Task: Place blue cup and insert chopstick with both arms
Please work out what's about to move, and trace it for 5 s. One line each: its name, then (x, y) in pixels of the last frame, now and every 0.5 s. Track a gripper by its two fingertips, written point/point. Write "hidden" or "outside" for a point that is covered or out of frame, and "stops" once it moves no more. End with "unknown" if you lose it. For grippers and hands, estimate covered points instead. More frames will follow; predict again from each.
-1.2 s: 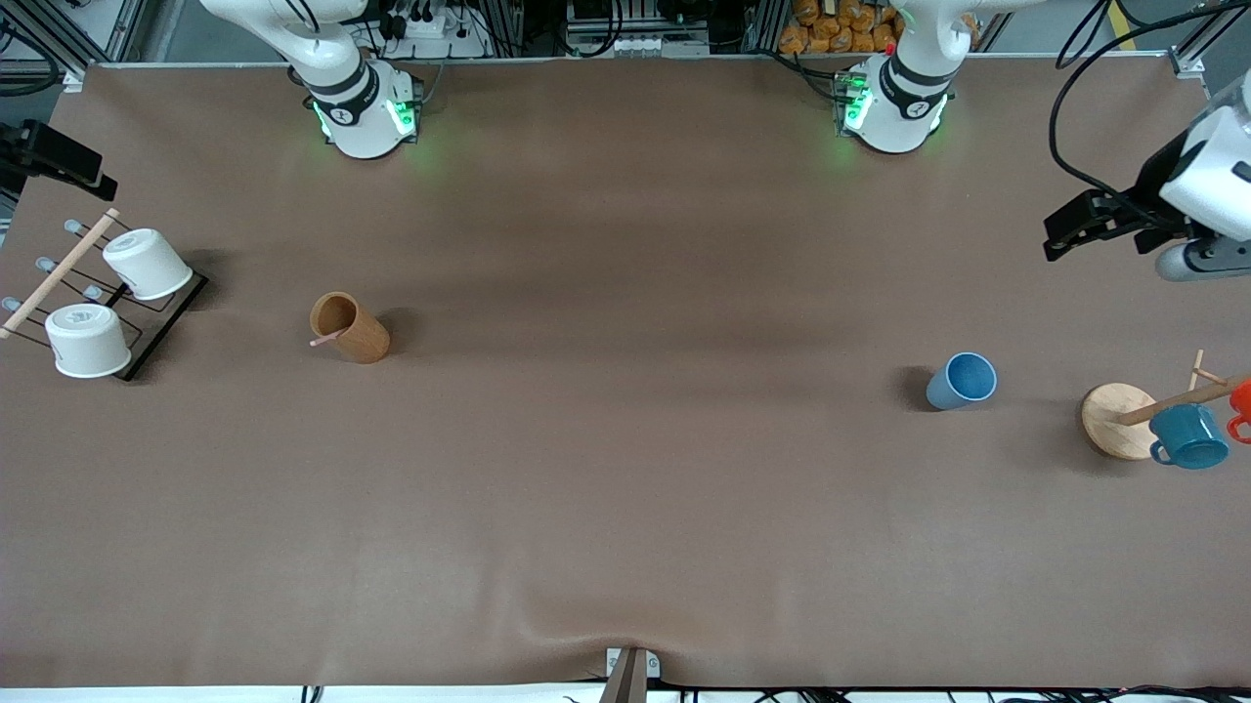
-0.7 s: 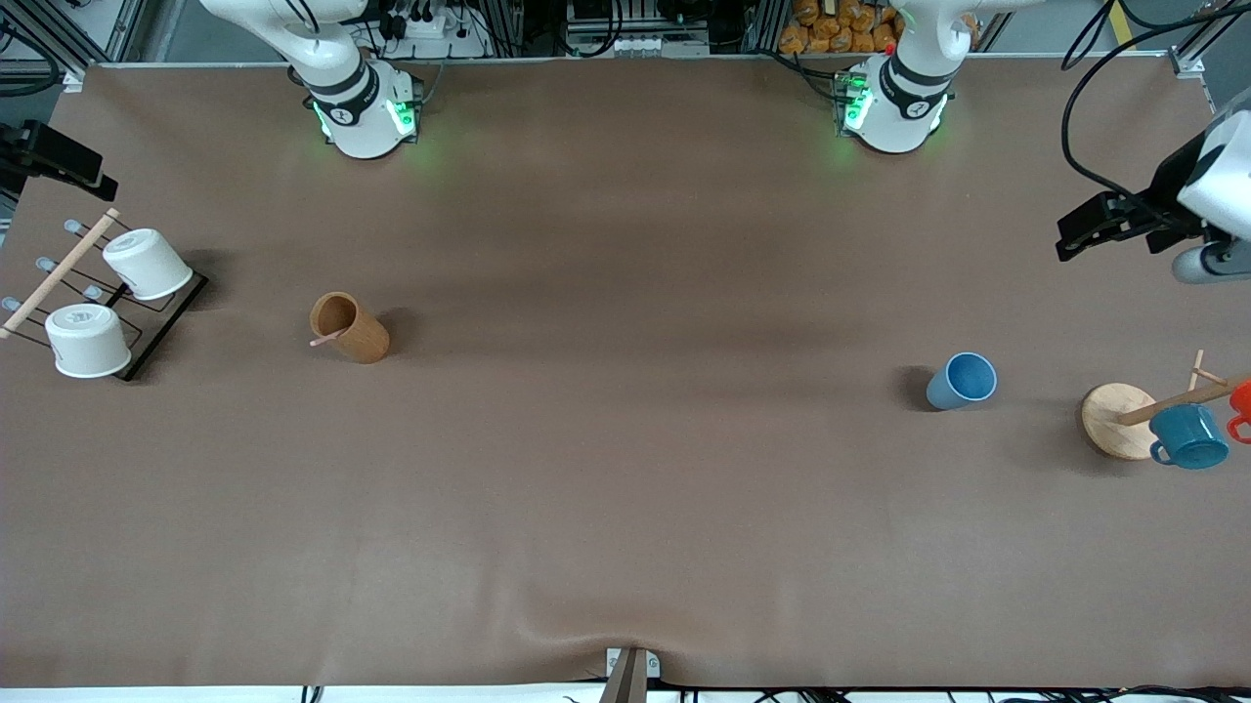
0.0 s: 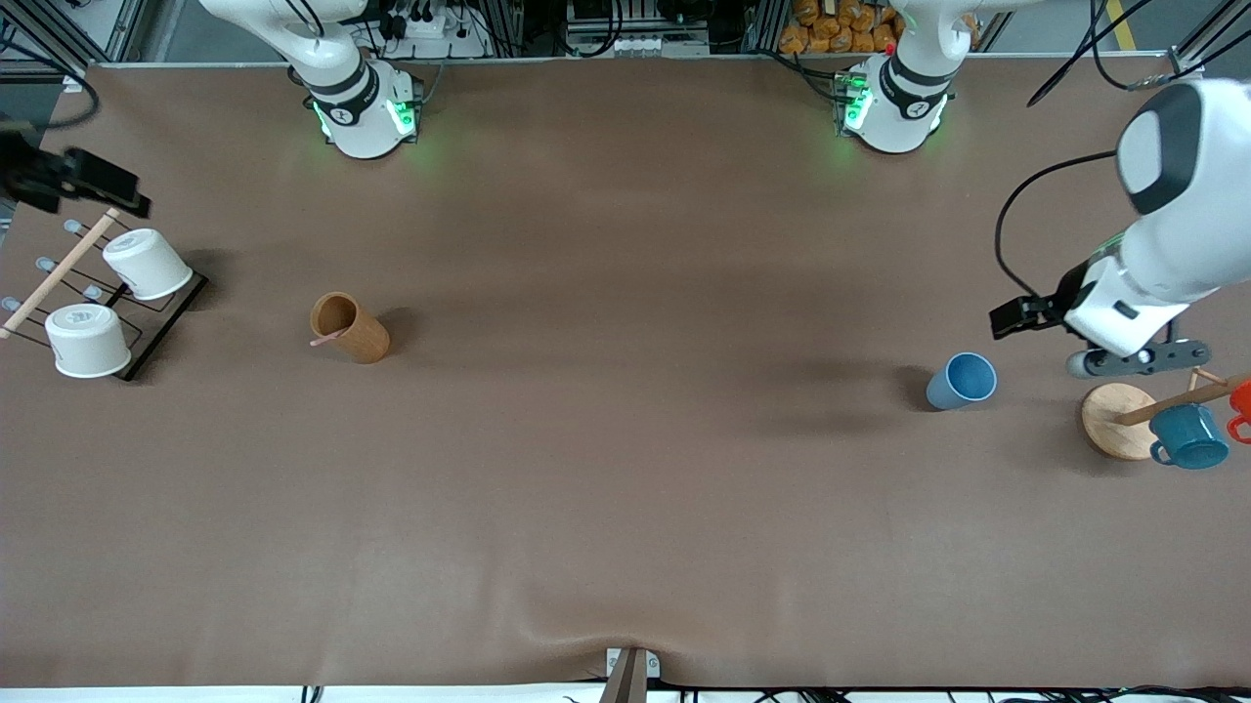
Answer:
blue cup: (962, 381) (962, 381) (962, 381) (962, 383) (928, 382) (833, 371) (744, 358) (683, 342) (622, 326) stops
pink chopstick: (338, 336) (338, 336) (338, 336) (338, 336) (338, 336) (338, 336) (335, 335) (318, 329) (301, 322) (396, 334) (517, 333)
robot's left gripper: (998, 333)/(1065, 326) (976, 360)/(1034, 355) (977, 375)/(1030, 373) (979, 382)/(1005, 381) (982, 389)/(984, 389) (871, 388)/(874, 387) (759, 345)/(761, 345) (677, 316)/(680, 316) (639, 312)/(643, 311) (647, 323)/(685, 306) (767, 352)/(827, 320)
robot's right gripper: (63, 205)/(146, 209) (181, 305)/(251, 306) (255, 346)/(315, 346) (279, 347)/(335, 348) (287, 343)/(344, 343) (298, 341)/(339, 341) (318, 339)/(323, 339) (299, 330)/(305, 330) (269, 321)/(275, 321) (365, 327)/(372, 325) (486, 324)/(493, 321)

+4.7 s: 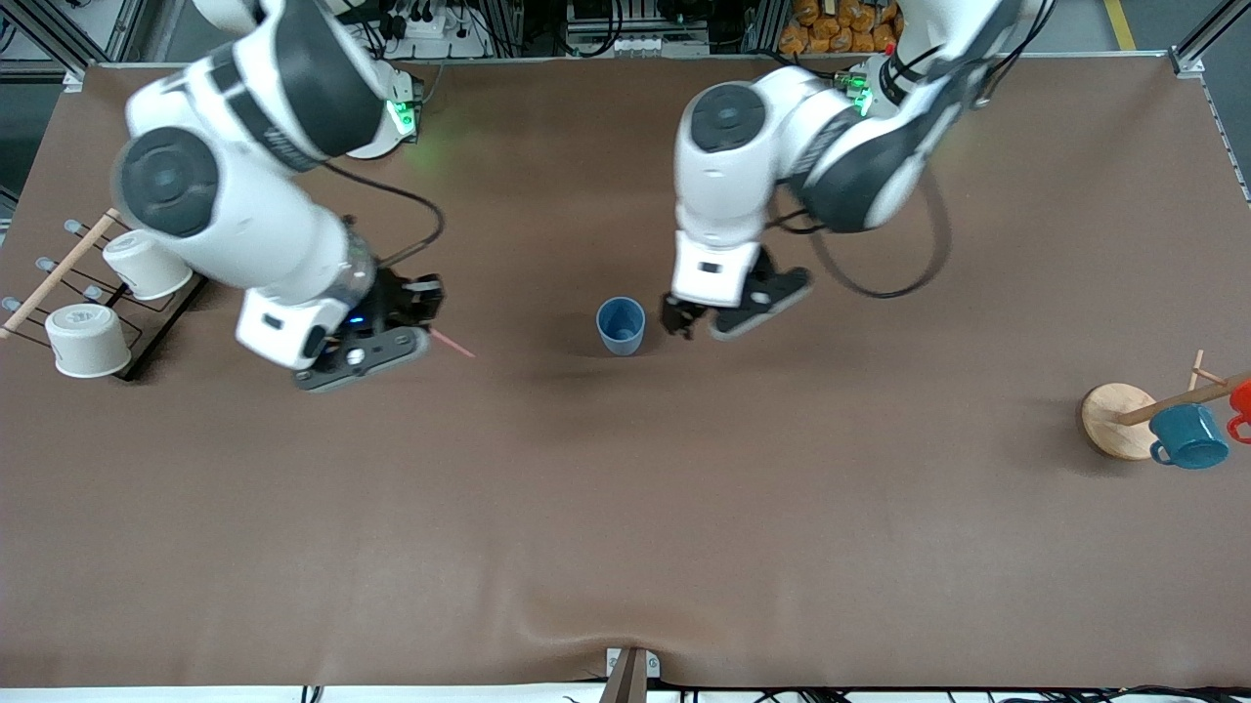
pink chopstick: (446, 340) (570, 326) (621, 311) (620, 303) (622, 305) (622, 317) (620, 328) (615, 338) stops
robot's left gripper: (687, 333)/(740, 303) (817, 353)/(882, 325) (928, 326)/(1005, 309) (1062, 277)/(1146, 276) (1066, 270)/(1148, 269) (1061, 270)/(1143, 270) (1058, 266)/(1141, 266) (1058, 256)/(1141, 256) stops
robot's right gripper: (420, 329)/(426, 326) (560, 305)/(567, 302) (616, 284)/(622, 281) (612, 273)/(618, 270) (618, 272)/(623, 270) (624, 291)/(629, 288) (614, 306)/(633, 297) (566, 281)/(625, 258) (417, 293)/(493, 283) (161, 304)/(243, 299) (37, 233)/(117, 237)

